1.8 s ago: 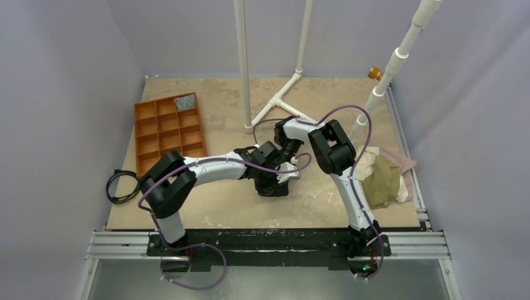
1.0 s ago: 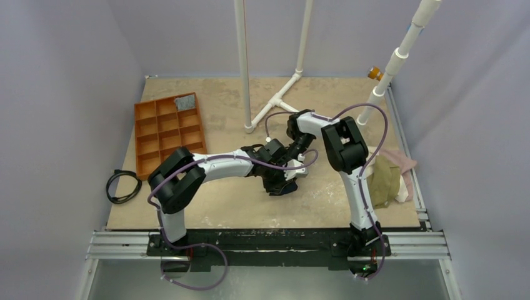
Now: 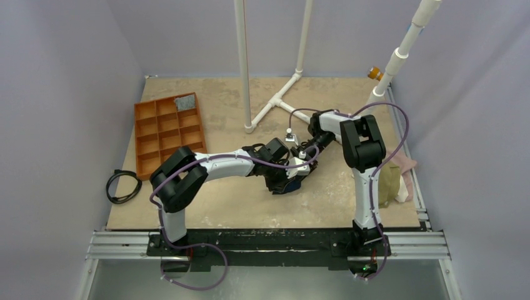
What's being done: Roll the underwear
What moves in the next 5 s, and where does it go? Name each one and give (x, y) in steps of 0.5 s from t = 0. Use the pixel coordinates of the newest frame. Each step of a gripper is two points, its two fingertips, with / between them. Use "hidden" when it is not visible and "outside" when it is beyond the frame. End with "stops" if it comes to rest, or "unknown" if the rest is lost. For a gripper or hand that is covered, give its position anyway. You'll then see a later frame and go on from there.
robot's left gripper: (282, 189)/(282, 191) (281, 188)/(282, 190) (281, 187)/(281, 188) (280, 187)/(281, 187) (281, 186)/(281, 187) (280, 188)/(281, 188) (278, 190)/(279, 190) (277, 191)/(278, 191) (272, 186)/(276, 187) (261, 177)/(267, 179) (242, 171)/(247, 174)
robot's right gripper: (296, 181)/(300, 181) (305, 180)/(309, 177) (310, 183)/(315, 177) (315, 182)/(322, 174) (318, 176)/(326, 164) (299, 184)/(303, 166) (290, 196)/(290, 179) (287, 189)/(287, 185) (287, 191)/(287, 188) (288, 195)/(288, 192) (286, 196)/(286, 194)

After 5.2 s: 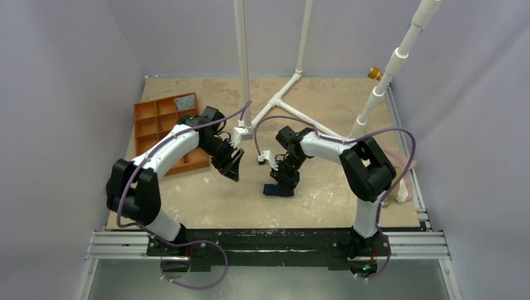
navy blue underwear: (278, 190) (277, 188) (277, 189) (277, 191) (279, 190) (283, 190) (283, 189) (270, 183) (256, 172) (207, 151) (171, 138)
robot's left gripper: (233, 173)/(238, 180) (245, 173)/(248, 184) (264, 175)/(265, 188) (273, 181)/(273, 194) (275, 188)/(275, 190) (279, 191)/(279, 193) (285, 190)/(285, 193) (267, 186)/(268, 188) (253, 174)/(253, 177) (202, 155)/(204, 157) (167, 142)/(170, 143)
robot's right gripper: (284, 195)/(284, 192) (282, 193)/(282, 192) (283, 193)/(283, 193) (283, 193)/(283, 193) (282, 193)/(283, 193) (289, 185)/(292, 180) (296, 183)/(301, 175) (304, 182)/(309, 173) (303, 182)/(309, 173) (286, 180)/(290, 165) (234, 166)/(234, 151)

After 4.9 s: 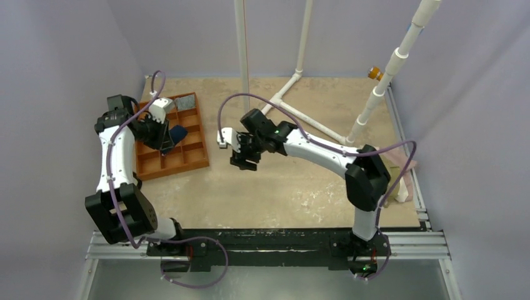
navy blue underwear: (174, 138) (150, 139) (152, 142) (151, 139) (152, 138) (183, 136) (198, 122) stops
orange compartment tray: (170, 135) (170, 135) (169, 135) (169, 135) (176, 140) (201, 153) (205, 155) stops
gray rolled cloth: (185, 103) (185, 103) (184, 103) (184, 103) (191, 107) (215, 118) (219, 119) stops
robot's left gripper: (171, 143)/(173, 144) (147, 146)/(150, 146) (149, 148)/(152, 148) (148, 145)/(151, 145) (150, 144)/(152, 144) (180, 142)/(182, 144) (195, 126)/(197, 127) stops
robot's right gripper: (240, 169)/(241, 153) (207, 170)/(206, 156) (203, 167)/(201, 154) (202, 171)/(199, 160) (208, 171)/(208, 167) (235, 185)/(234, 182) (240, 189)/(238, 176) (249, 180)/(248, 166) (258, 180)/(259, 166) stops

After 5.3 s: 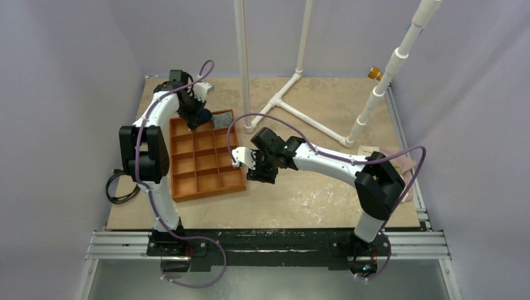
robot's left gripper: (197, 123)/(199, 124) (200, 127)/(202, 128) (203, 129)/(205, 130) (201, 129)/(204, 132) (199, 128)/(206, 133) (200, 124)/(208, 131) (198, 124)/(202, 127) (198, 131)/(201, 133) (198, 129)/(203, 133) (190, 111)/(198, 115) (164, 120)/(180, 124)
robot's right gripper: (262, 181)/(262, 167) (263, 181)/(263, 167) (263, 180)/(264, 167) (264, 181)/(264, 167) (265, 182)/(266, 169) (266, 182)/(266, 169) (266, 182)/(266, 169) (268, 181)/(269, 167) (272, 180)/(273, 166) (279, 159)/(290, 135) (295, 143)/(314, 123)

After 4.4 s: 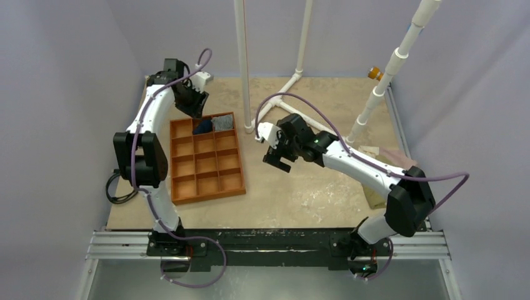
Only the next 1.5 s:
robot's left gripper: (193, 112)/(201, 117) (165, 120)/(180, 123) (155, 121)/(183, 127) (166, 137)/(193, 148)
robot's right gripper: (278, 163)/(287, 139) (292, 144)/(311, 124) (312, 135)/(337, 121) (321, 140)/(347, 126)

